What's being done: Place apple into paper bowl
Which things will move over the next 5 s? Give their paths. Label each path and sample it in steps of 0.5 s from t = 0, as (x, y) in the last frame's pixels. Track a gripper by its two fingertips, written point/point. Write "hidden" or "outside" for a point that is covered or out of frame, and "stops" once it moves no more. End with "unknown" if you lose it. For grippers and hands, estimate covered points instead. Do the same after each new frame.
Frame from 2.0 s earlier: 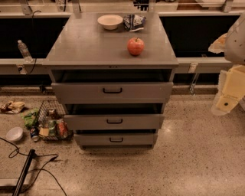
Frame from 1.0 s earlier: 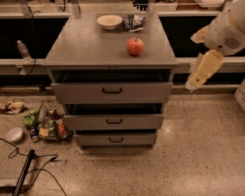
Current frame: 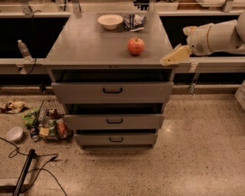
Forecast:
red apple: (136, 46) (136, 46) (136, 46) (136, 46) (136, 46) (135, 46) (135, 46) (133, 42) (129, 30) (125, 22) (118, 16)
robot gripper: (162, 62)/(184, 30) (160, 60)/(183, 29) (150, 57)/(175, 29) (139, 54)/(163, 30) (132, 51)/(156, 32) (130, 51)/(145, 36) (128, 51)/(135, 40) (126, 45)/(132, 35) (122, 35)/(129, 24) (117, 27)/(125, 16) (110, 19)/(119, 10)

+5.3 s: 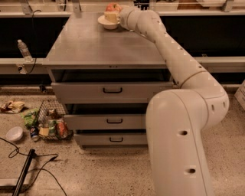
red apple: (114, 11) (112, 11) (109, 11) (108, 11) (110, 14) (113, 16) (118, 19) (120, 24) (122, 29) stops
robot gripper: (105, 15)/(115, 7) (103, 14)/(113, 6) (101, 14)/(111, 6) (100, 15)/(110, 7) (101, 17)/(111, 9) (105, 19)/(114, 11) (110, 22)/(119, 14) (112, 26)/(122, 19) (114, 31)/(123, 23) (114, 30)/(125, 22) (115, 26)/(129, 17)

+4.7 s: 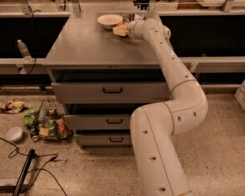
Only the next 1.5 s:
robot gripper: (113, 30)/(126, 21) (116, 24)/(131, 15) (124, 15)/(139, 7) (131, 8)/(145, 1)

